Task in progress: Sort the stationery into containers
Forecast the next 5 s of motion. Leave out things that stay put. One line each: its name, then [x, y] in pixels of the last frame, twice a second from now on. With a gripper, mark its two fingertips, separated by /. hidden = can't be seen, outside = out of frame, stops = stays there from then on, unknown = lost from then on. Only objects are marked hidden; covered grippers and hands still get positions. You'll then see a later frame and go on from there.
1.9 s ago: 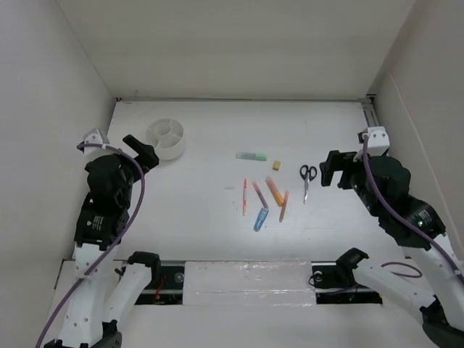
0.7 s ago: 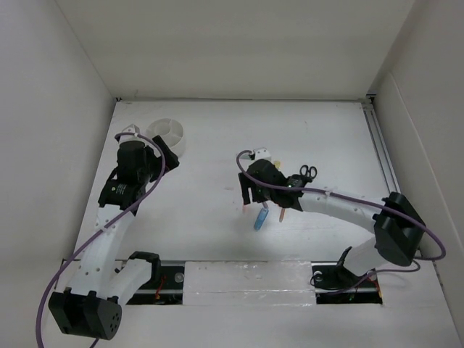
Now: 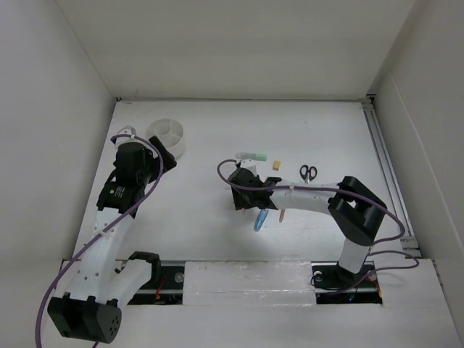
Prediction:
red pen: [244, 197] [242, 196] [244, 191] [253, 180] [273, 160] [308, 161] [309, 168] [312, 169] [313, 171] [315, 171] [319, 171]
robot's left gripper: [147, 170]/[172, 156] [148, 170]/[172, 156] [148, 169]/[172, 156] [150, 169]/[174, 156] [193, 172]/[216, 161] [221, 185]/[241, 167] [223, 192]/[238, 175] [225, 193]/[235, 180] [224, 195]/[232, 184] stops
robot's right gripper: [238, 202]/[252, 199] [238, 201]/[248, 198] [244, 198]/[245, 198] [251, 193]/[253, 193] [274, 164]/[276, 164] [308, 165]/[310, 165] [309, 173]/[311, 172] [312, 174]/[314, 174] [312, 176]/[314, 175] [313, 177]/[315, 176] [317, 176]/[319, 176]

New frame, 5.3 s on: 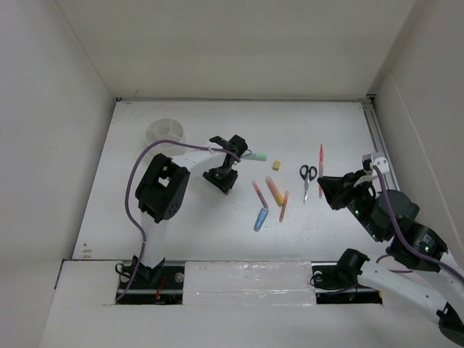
red pen: [320, 170] [319, 171] [277, 189] [248, 195] [231, 195] [227, 188] [226, 185] [226, 184] [226, 184] [225, 185] [228, 181]
clear pen cap: [229, 188] hidden hidden [218, 152] [214, 147] stops
robot's left gripper: [226, 193]/[229, 189] [232, 189]/[233, 188] [224, 136]/[226, 135] [218, 153]/[219, 153] [216, 148]/[217, 148] stops
robot's right gripper: [319, 177]/[321, 176] [317, 177]/[319, 177] [275, 198]/[276, 197] [245, 204]/[245, 203] [232, 200]/[232, 199] [226, 194]/[227, 193] [227, 191]/[227, 190] [227, 190]/[227, 189] [226, 191]/[227, 190] [226, 191]/[226, 190] [228, 187]/[229, 186]

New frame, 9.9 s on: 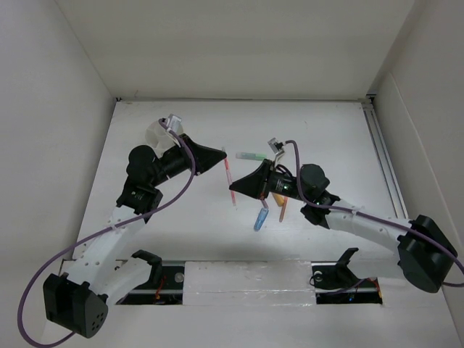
red pen: [230, 181] [226, 182] [230, 184] [230, 182] [226, 178] [224, 175] [223, 175] [223, 174] stops
clear pen cap: [224, 152] [223, 154] [225, 157] [223, 157] [219, 154] [218, 151] [218, 151] [218, 151] [217, 149] stops
robot's right gripper: [230, 183]/[230, 183] [226, 186]/[226, 185] [229, 187]/[229, 186] [231, 186]/[231, 185] [226, 179]/[226, 178] [225, 178]/[226, 177] [223, 178]/[224, 177] [223, 178]/[224, 177] [222, 177]/[223, 176] stops

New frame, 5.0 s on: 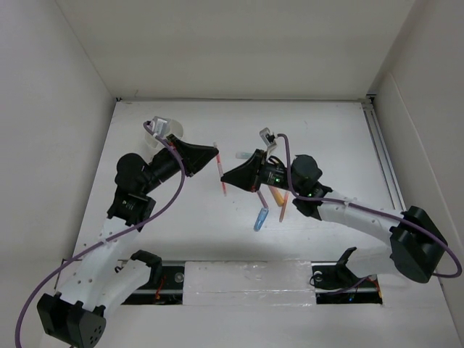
red pen: [221, 171] [220, 166] [231, 142] [229, 148] [221, 164] [213, 172] [207, 178] [192, 146] [174, 124] hidden hidden
clear pen cap: [215, 147] [216, 143] [235, 118] [230, 125] [218, 140] [209, 149] [201, 155] [180, 128] [159, 111] hidden hidden
robot's left gripper: [217, 150]/[218, 151] [217, 148]/[218, 149] [219, 160]/[229, 165] [203, 157]/[219, 167] [208, 161]/[222, 173] [206, 160]/[219, 174] [214, 168]/[215, 169] [207, 145]/[208, 145] [161, 106]/[162, 104] [145, 96]/[147, 95] [148, 102]/[150, 102]
robot's right gripper: [222, 174]/[222, 173] [222, 170]/[222, 169] [230, 148]/[231, 147] [230, 155]/[230, 154] [223, 172]/[223, 170] [216, 179]/[216, 178] [209, 187]/[209, 186] [224, 174]/[230, 161] [259, 180]/[270, 163] [270, 194]/[281, 176] [273, 199]/[284, 181]

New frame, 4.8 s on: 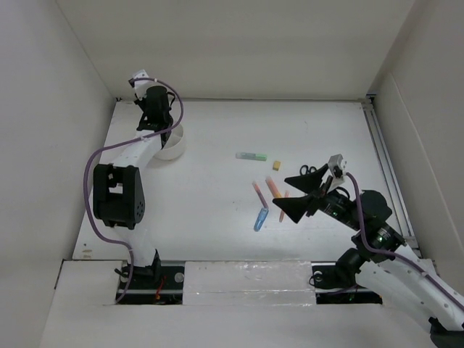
purple marker with pink cap: [260, 195] [260, 195] [260, 195] [260, 195] [260, 195] [260, 195] [260, 195] [260, 195] [249, 190] [229, 182] [209, 174]
robot's left gripper: [149, 102]/[150, 101] [152, 110]/[154, 109] [152, 115]/[157, 113] [142, 118]/[165, 107] [130, 74]/[156, 55] [142, 140]/[169, 126] [141, 168]/[167, 156] [143, 168]/[169, 156] [144, 168]/[170, 156] [144, 168]/[170, 156] [157, 164]/[182, 157]
robot's right gripper: [273, 198]/[284, 179] [275, 201]/[286, 182] [276, 203]/[288, 183] [275, 201]/[287, 183] [260, 188]/[277, 174] [244, 180]/[257, 161] [254, 174]/[268, 165] [256, 188]/[267, 182] [257, 201]/[266, 196] [259, 197]/[259, 197] [225, 177]/[225, 177]

